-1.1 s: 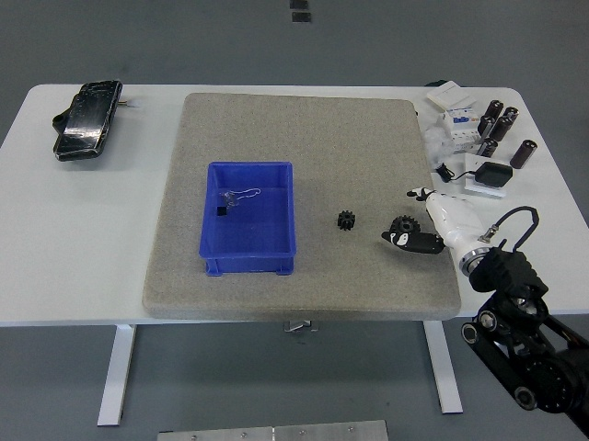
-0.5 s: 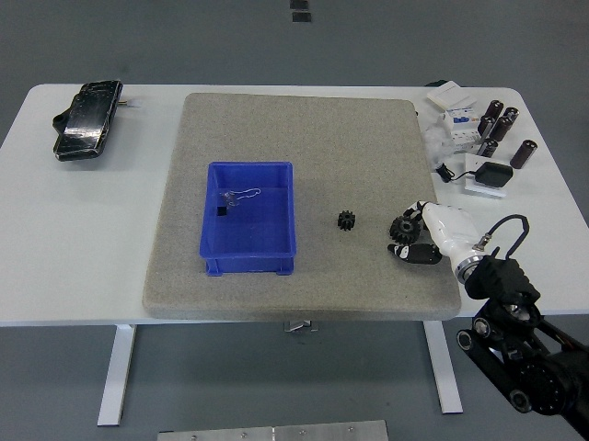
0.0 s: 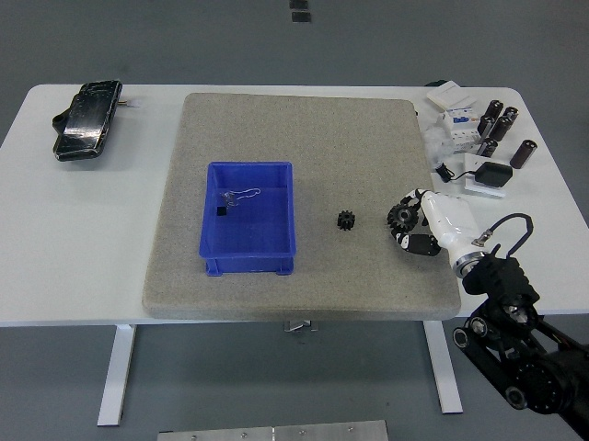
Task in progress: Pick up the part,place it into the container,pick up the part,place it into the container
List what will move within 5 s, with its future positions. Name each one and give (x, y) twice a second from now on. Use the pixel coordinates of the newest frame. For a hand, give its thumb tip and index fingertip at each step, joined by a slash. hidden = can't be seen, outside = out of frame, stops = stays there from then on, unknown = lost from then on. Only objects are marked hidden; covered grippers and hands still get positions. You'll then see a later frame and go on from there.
large black gear: (402, 218) (287, 184) (248, 223) (237, 231) stops
small black gear: (346, 220) hidden (346, 220) (346, 220) (346, 220) (346, 220) (344, 218) (320, 200) (258, 206) hidden (273, 255)
white and black robot hand: (393, 231)/(402, 201) (283, 202)/(284, 164) (254, 239)/(247, 191) (271, 222)/(269, 161) (330, 214)/(341, 171) (333, 230)/(338, 198) (338, 227)/(335, 209) (315, 213)/(311, 191) (254, 224)/(247, 189) (266, 228)/(265, 175) (333, 208)/(327, 166)

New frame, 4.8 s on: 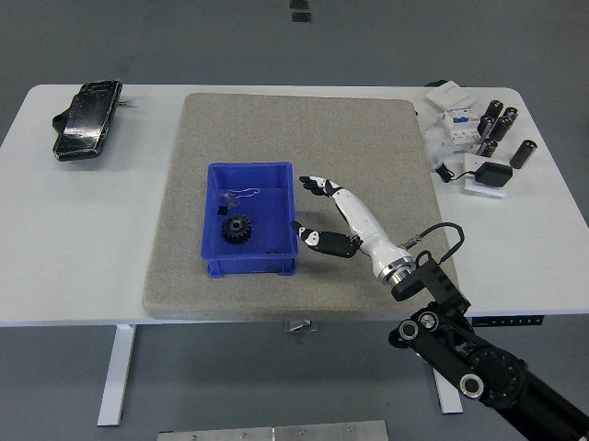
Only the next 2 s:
white and black robot hand: (293, 223)/(300, 179) (383, 192)/(362, 152) (431, 188)/(403, 152) (468, 179)/(437, 141) (484, 171)/(453, 131)

